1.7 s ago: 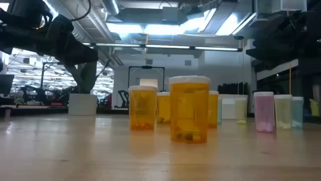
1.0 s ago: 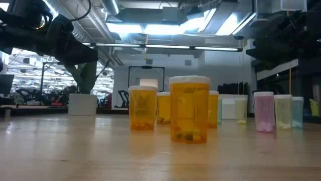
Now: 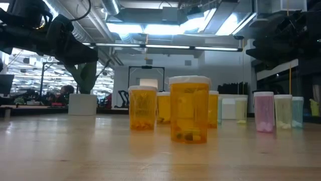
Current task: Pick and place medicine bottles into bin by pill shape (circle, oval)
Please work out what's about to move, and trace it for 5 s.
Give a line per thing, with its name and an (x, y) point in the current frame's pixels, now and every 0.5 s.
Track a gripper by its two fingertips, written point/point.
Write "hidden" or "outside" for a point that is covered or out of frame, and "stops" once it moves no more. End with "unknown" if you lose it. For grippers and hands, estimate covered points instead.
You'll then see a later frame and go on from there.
robot's left gripper: (98, 59)/(98, 55) (98, 59)/(98, 55) (98, 59)/(98, 55) (98, 59)/(98, 55) (98, 60)/(99, 58) (97, 61)/(99, 57) (97, 62)/(99, 57) (95, 69)/(96, 65) (94, 70)/(93, 64) (91, 75)/(90, 69) (85, 87)/(85, 81)
robot's right gripper: (256, 44)/(249, 52) (255, 43)/(249, 53) (255, 42)/(249, 54) (255, 43)/(249, 53) (255, 43)/(249, 53) (255, 43)/(249, 53) (256, 42)/(249, 53) (256, 42)/(249, 53) (253, 57)/(247, 67) (254, 55)/(248, 66) (257, 55)/(257, 65)

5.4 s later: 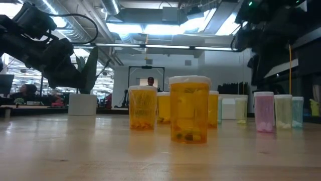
pale yellow pill bottle: (241, 111) (241, 111) (241, 111) (241, 111) (235, 102) (225, 88) (218, 77) hidden hidden hidden hidden
robot's right gripper: (261, 81)/(256, 87) (259, 101)/(254, 105) (244, 101)/(238, 104) (242, 101)/(238, 104) (239, 98)/(237, 100) (212, 54)/(212, 54) (218, 82)/(220, 82) (213, 99)/(216, 99) (210, 98)/(213, 98) stops

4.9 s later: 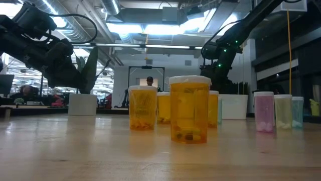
pale teal pill bottle: (217, 111) (217, 111) (217, 111) (217, 111) (217, 111) (217, 111) (217, 111) (217, 111) (217, 111) (217, 111) (215, 101)
robot's right gripper: (209, 97)/(213, 98) (209, 85)/(213, 86) (220, 44)/(220, 47) (238, 38)/(238, 41) (235, 41)/(235, 45) (240, 62)/(238, 66) (243, 89)/(238, 91) (229, 101)/(224, 101) (219, 107)/(215, 105) (216, 106)/(213, 105) (213, 100)/(211, 100)

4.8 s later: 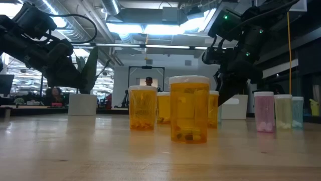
pale teal pill bottle: (217, 111) (212, 87) (220, 75) (223, 92) (224, 103) hidden hidden hidden hidden hidden hidden
robot's right gripper: (215, 105)/(214, 105) (213, 81)/(213, 79) (220, 71)/(223, 70) (218, 92)/(221, 91) (216, 103)/(219, 103) (216, 99)/(222, 98) (210, 61)/(215, 65) (235, 15)/(235, 27) (286, 42)/(284, 52) outside outside

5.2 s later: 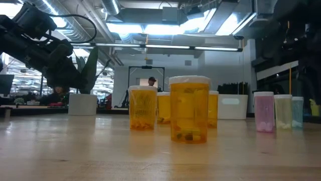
light blue pill bottle: (296, 112) (296, 112) (296, 112) (296, 112) (294, 112) (287, 110) (242, 66) (230, 59) (226, 81) (226, 103) hidden
robot's right gripper: outside outside/(316, 112) (310, 109)/(303, 111) (307, 108)/(299, 110) (300, 107)/(291, 108) (295, 107)/(290, 107) (237, 56)/(240, 56) (232, 56)/(235, 55) (225, 78)/(229, 78) (222, 98)/(225, 98) (221, 98)/(226, 98)

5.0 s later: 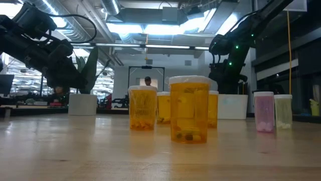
pale yellow pill bottle: (283, 112) (283, 112) (283, 112) (283, 112) (283, 112) (283, 112) (283, 112) (283, 112) (284, 112) (259, 86) (235, 67)
robot's right gripper: (221, 98)/(226, 98) (212, 64)/(217, 65) (257, 50)/(261, 55) (307, 72)/(306, 78) (318, 102)/(310, 108) (307, 106)/(296, 109) (293, 115)/(284, 116) (292, 114)/(281, 114) (289, 112)/(279, 113) (268, 100)/(265, 100) (227, 35)/(230, 33)

